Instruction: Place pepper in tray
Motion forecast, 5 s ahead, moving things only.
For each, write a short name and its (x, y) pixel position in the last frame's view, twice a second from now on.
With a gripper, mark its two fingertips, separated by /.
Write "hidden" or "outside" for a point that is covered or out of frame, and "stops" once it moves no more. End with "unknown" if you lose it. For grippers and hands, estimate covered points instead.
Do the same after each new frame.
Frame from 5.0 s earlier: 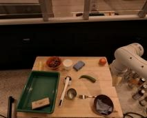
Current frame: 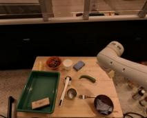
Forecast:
robot's right gripper: (111, 77)/(98, 64) (111, 76)/(97, 64) (111, 74)/(96, 62) (109, 74)/(95, 62) (101, 78)/(91, 67) (96, 81)/(89, 68) (94, 83)/(88, 70) (93, 85)/(89, 73) (92, 86)/(89, 73) (91, 85)/(88, 74) (90, 82)/(89, 78)

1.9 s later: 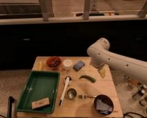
green chili pepper: (88, 78) (88, 78) (88, 78) (88, 78) (88, 78) (88, 78) (89, 79) (90, 79) (91, 78) (91, 77) (92, 76)
robot's right gripper: (103, 78)/(91, 67) (97, 80)/(89, 68) (95, 82)/(88, 70) (93, 85)/(89, 72) (92, 86)/(89, 73) (91, 85)/(88, 73) (90, 82)/(89, 78) (91, 77)/(90, 76) (90, 74)/(90, 73) (91, 77)/(88, 69) (92, 78)/(87, 66)

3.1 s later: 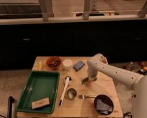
green chili pepper: (89, 80) (90, 79) (91, 78) (91, 77) (92, 76) (93, 75) (94, 75) (95, 74) (95, 73) (96, 72) (96, 72)
robot's right gripper: (90, 82)/(89, 78) (91, 76)/(90, 75) (90, 75)/(89, 73) (91, 77)/(87, 68) (92, 78)/(87, 66) (92, 78)/(87, 65) (95, 77)/(90, 64) (99, 76)/(94, 63) (101, 76)/(97, 63) (102, 77)/(98, 64) (100, 79)/(97, 66)

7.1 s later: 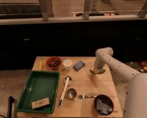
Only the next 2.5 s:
robot's right gripper: (95, 73)/(95, 72) (95, 74)/(95, 72) (96, 78)/(95, 68) (98, 79)/(96, 67) (97, 78)/(95, 67) (97, 76)/(96, 70)

